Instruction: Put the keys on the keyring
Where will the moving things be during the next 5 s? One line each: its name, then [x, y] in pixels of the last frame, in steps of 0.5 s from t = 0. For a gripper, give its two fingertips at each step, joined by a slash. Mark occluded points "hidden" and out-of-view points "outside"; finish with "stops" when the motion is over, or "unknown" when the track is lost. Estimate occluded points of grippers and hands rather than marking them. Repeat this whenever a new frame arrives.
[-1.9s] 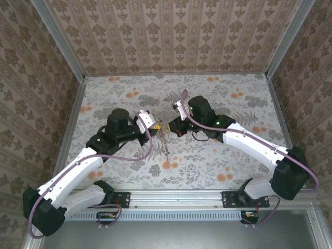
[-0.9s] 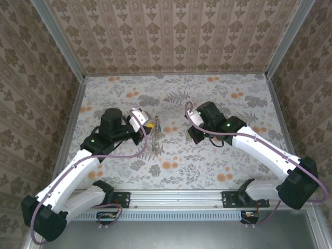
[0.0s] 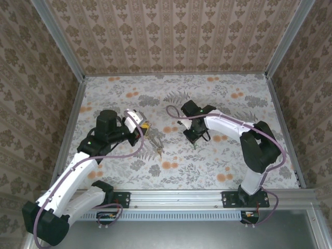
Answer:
key with green tag: [194, 145] [192, 144] [192, 144] [192, 144] [192, 144] [182, 140] [170, 136] [161, 133] [160, 131] stops
key with blue tag: [151, 134] [150, 134] [151, 134] [151, 133] [150, 133] [152, 133] [155, 133] [157, 133] [158, 135] stops
robot's left gripper: [148, 126]/[148, 126] [147, 127]/[147, 127] [148, 127]/[148, 127] [148, 127]/[148, 127] [148, 127]/[148, 127] [148, 128]/[148, 128] [151, 128]/[151, 128] [155, 129]/[155, 129] [155, 129]/[155, 129] [157, 128]/[157, 128] [156, 126]/[156, 126]
robot's right gripper: [191, 138]/[192, 138] [187, 138]/[187, 137] [186, 139]/[188, 137] [186, 140]/[189, 138] [186, 141]/[189, 139] [186, 140]/[187, 140] [171, 130]/[171, 130] [162, 132]/[162, 132] [160, 129]/[160, 128] [159, 127]/[160, 127] [161, 123]/[161, 123]

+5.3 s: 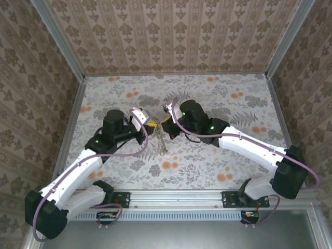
large metal keyring with small rings: [160, 136] [164, 137] [168, 143] [169, 147] [172, 146] [173, 145] [171, 145] [172, 145] [172, 148] stops
key with green tag: [160, 127] [162, 133] [165, 137] [170, 139] [172, 139] [173, 139] [173, 139] [174, 139] [175, 141] [176, 142] [178, 143]
key with blue tag: [159, 132] [161, 135] [166, 139] [171, 141] [173, 141] [173, 140] [173, 140] [173, 140] [174, 142] [175, 143] [176, 144]
robot's left gripper: [156, 125]/[156, 125] [157, 125]/[157, 125] [163, 131]/[163, 131] [168, 133]/[168, 133] [168, 134]/[168, 137] [168, 134]/[169, 138] [170, 135]/[170, 135] [172, 134]/[172, 134] [173, 134]/[173, 134] [172, 134]/[173, 140] [174, 135]/[175, 138]
robot's right gripper: [162, 124]/[162, 123] [169, 125]/[172, 121] [169, 132]/[169, 127] [170, 133]/[170, 133] [173, 134]/[173, 134] [172, 135]/[172, 135] [173, 138]/[173, 134] [177, 136]/[177, 133] [174, 135]/[174, 134] [175, 137]/[175, 137] [176, 138]/[176, 137]

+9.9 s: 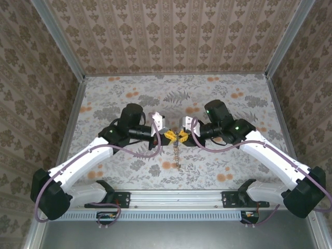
large metal keyring with small rings: [176, 150] [179, 154] [183, 152] [186, 150] [187, 149] [185, 150] [183, 151] [181, 151] [180, 151] [181, 153] [183, 154]
key with green tag: [176, 142] [176, 142] [180, 142] [183, 143] [185, 142] [185, 142] [185, 141] [184, 142] [184, 142] [184, 143] [184, 145]
key with blue tag: [176, 144] [175, 144] [179, 144] [182, 144] [185, 144] [184, 143] [184, 143] [183, 144] [185, 144] [184, 145] [183, 146]
robot's left gripper: [176, 139]/[176, 139] [176, 139]/[176, 139] [179, 136]/[179, 136] [181, 136]/[181, 136] [183, 138]/[183, 138] [183, 138]/[183, 138] [184, 137]/[184, 137] [185, 136]/[185, 136] [186, 135]/[186, 135] [185, 131]/[186, 136] [180, 135]/[181, 141]
robot's right gripper: [179, 141]/[180, 136] [179, 140]/[179, 139] [178, 142]/[178, 140] [180, 141]/[180, 140] [187, 140]/[187, 136] [187, 141]/[187, 137] [186, 140]/[187, 136] [187, 140]/[188, 137] [186, 138]/[186, 136] [184, 137]/[184, 137] [184, 142]/[184, 142]

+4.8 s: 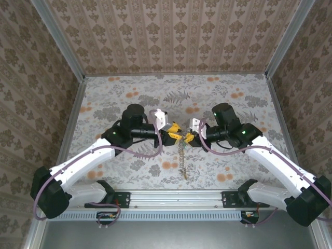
large metal keyring with small rings: [182, 154] [184, 153] [180, 152] [181, 155] [171, 147] [173, 147] [187, 156] [182, 156] [181, 157] [179, 154] [176, 154]
key with green tag: [184, 144] [184, 147] [182, 146] [179, 145] [178, 145] [178, 145] [184, 146] [182, 145] [177, 144] stops
key with blue tag: [183, 145] [183, 147] [181, 147] [178, 146] [177, 145] [177, 146] [183, 147] [179, 146] [176, 145] [178, 145] [175, 146]
robot's left gripper: [181, 131]/[181, 138] [182, 138]/[182, 142] [182, 141]/[182, 141] [182, 138]/[182, 138] [183, 136]/[183, 136] [186, 136]/[186, 136] [183, 137]/[183, 137] [181, 137]/[181, 137] [180, 137]/[180, 137] [178, 137]/[178, 137] [176, 138]/[176, 138]

